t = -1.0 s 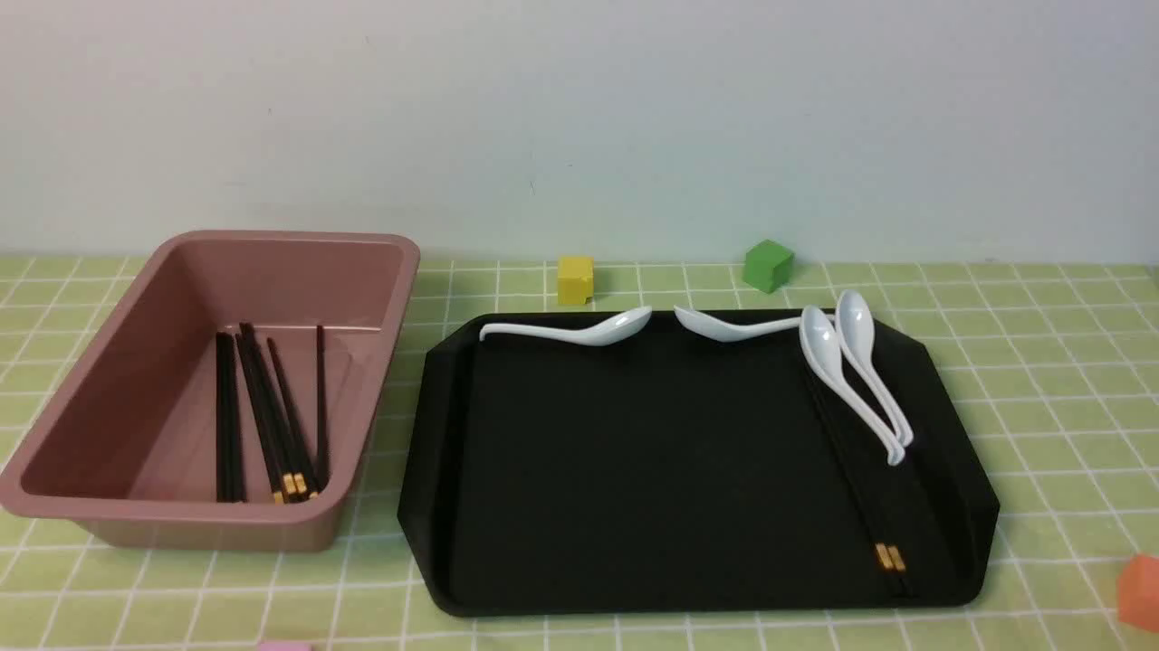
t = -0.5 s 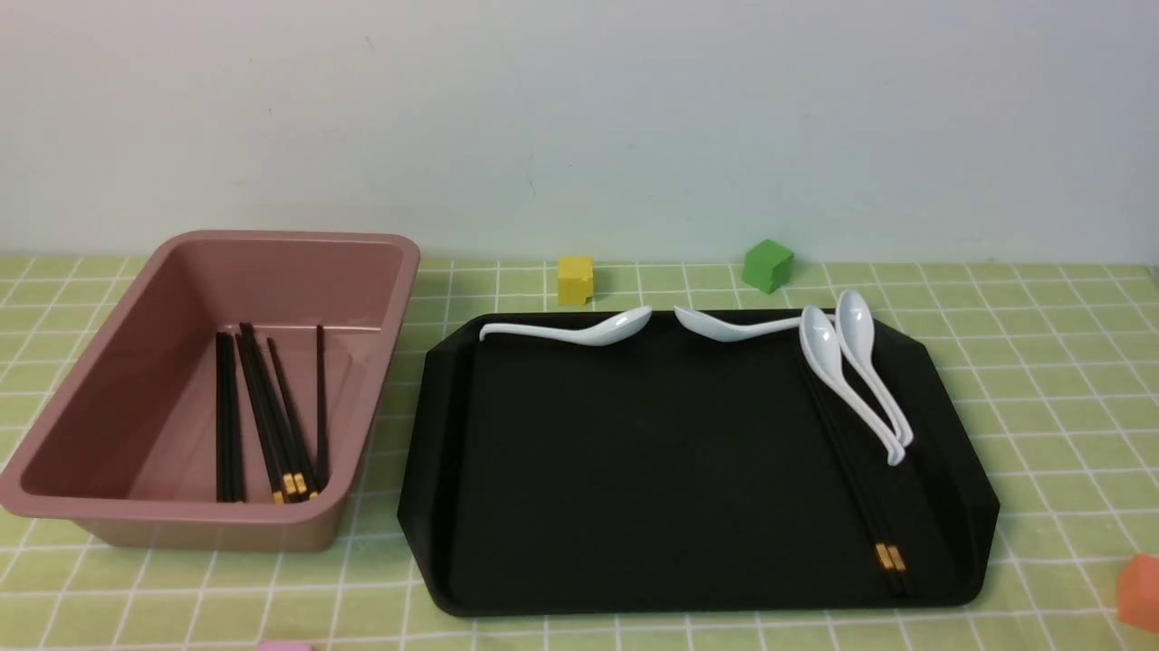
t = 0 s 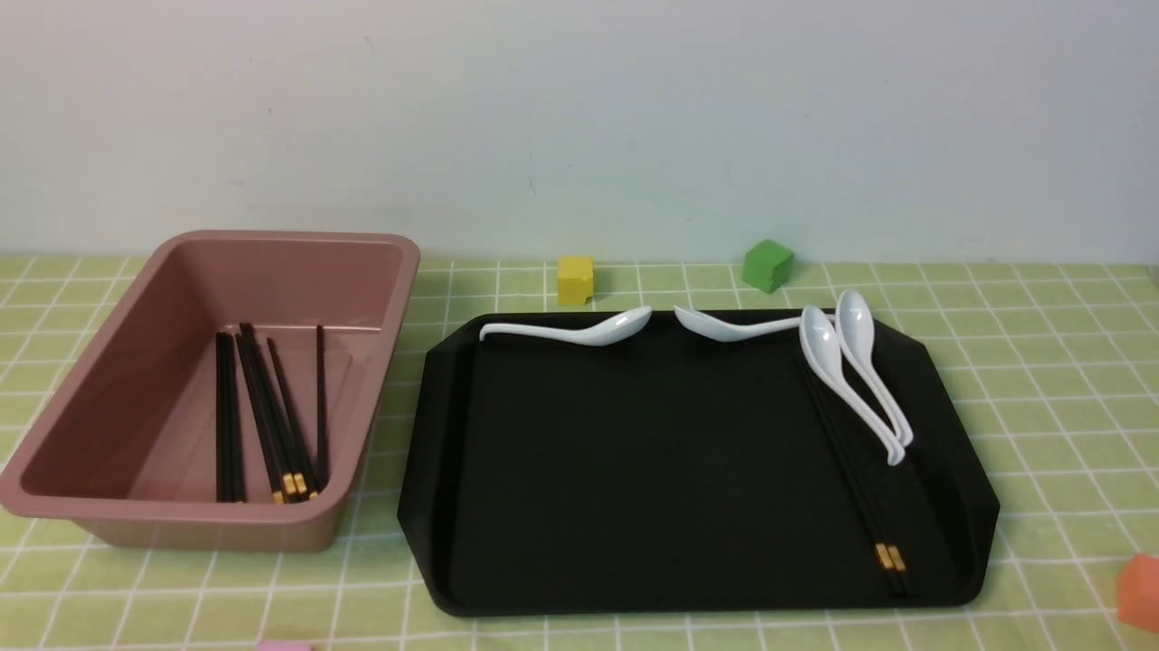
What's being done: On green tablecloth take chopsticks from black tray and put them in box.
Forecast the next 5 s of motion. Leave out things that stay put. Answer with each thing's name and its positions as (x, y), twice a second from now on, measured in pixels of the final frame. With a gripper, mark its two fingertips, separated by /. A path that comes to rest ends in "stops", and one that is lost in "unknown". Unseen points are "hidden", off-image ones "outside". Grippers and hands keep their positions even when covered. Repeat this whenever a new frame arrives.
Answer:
pair of black chopsticks with gold bands: (853, 472) (853, 472) (853, 472) (853, 472) (852, 471) (848, 467) (840, 464) (838, 461) (812, 477) (551, 344) (287, 242)
robot's right gripper: outside outside outside (1124, 628)/(1126, 628) (878, 550)/(903, 550) (841, 546)/(899, 541) (845, 505)/(909, 499) (837, 538)/(910, 530) (838, 553)/(858, 551) (710, 407)/(728, 410) (264, 343)/(285, 341)

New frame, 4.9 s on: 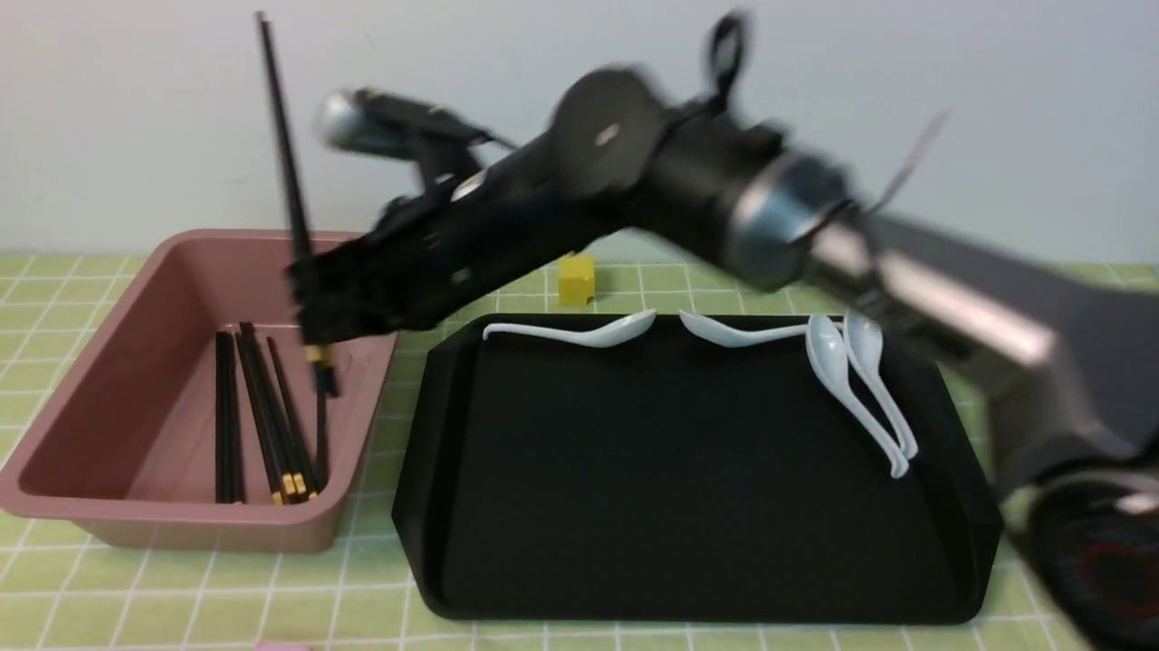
pair of black chopsticks with gold bands: (295, 206) (255, 385) (252, 420) stops
robot's right gripper: (316, 322)/(336, 321) (262, 414)/(290, 410) (530, 68)/(530, 68) outside (1125, 372)/(1128, 370) (1124, 371)/(1128, 368) outside outside outside stops

